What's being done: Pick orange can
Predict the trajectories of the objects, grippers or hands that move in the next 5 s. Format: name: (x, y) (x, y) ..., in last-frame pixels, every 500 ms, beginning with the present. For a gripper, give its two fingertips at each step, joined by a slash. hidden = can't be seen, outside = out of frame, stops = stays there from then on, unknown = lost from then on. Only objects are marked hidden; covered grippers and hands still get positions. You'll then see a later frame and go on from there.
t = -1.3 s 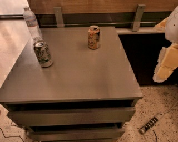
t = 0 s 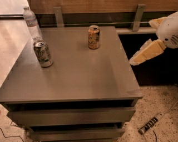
robot gripper: (132, 62)/(150, 22) (125, 58)/(145, 21) (122, 57)/(143, 21) (114, 47)/(135, 16) (105, 42)/(125, 17) (97, 43)/(116, 20) (95, 41)/(113, 21) (95, 40)/(114, 20) (92, 41)/(110, 22) (89, 42)/(105, 24) (87, 42)/(102, 26)

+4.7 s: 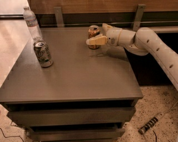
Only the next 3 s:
orange can: (94, 37) (94, 37) (93, 37) (92, 38) (91, 38) (91, 37) (92, 31)
robot gripper: (88, 42)/(104, 25) (86, 42)/(101, 27) (86, 39)/(94, 30) (86, 38)/(90, 31) (85, 37)/(88, 32) (86, 36)/(89, 30) (87, 31)/(90, 25)

